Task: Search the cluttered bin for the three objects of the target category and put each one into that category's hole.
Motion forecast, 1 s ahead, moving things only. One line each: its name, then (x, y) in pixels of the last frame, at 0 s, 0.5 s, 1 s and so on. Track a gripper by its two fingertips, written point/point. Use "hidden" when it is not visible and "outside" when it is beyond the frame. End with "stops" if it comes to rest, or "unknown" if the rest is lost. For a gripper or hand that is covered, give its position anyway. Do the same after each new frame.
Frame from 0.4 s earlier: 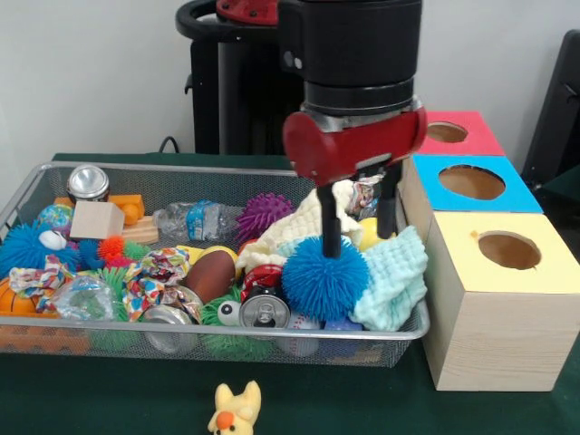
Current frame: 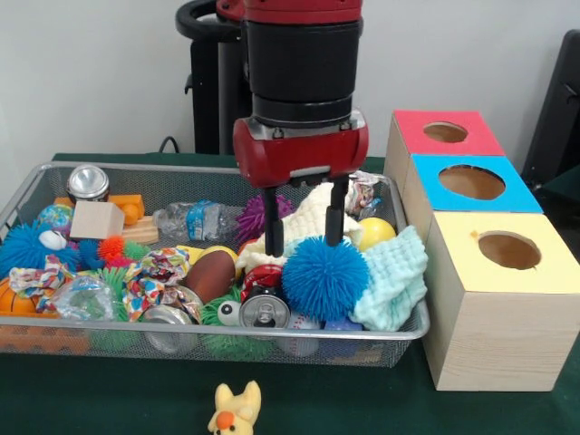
gripper: (319, 248)/(276, 256) (377, 220)/(332, 217) (470, 170)/(425, 164)

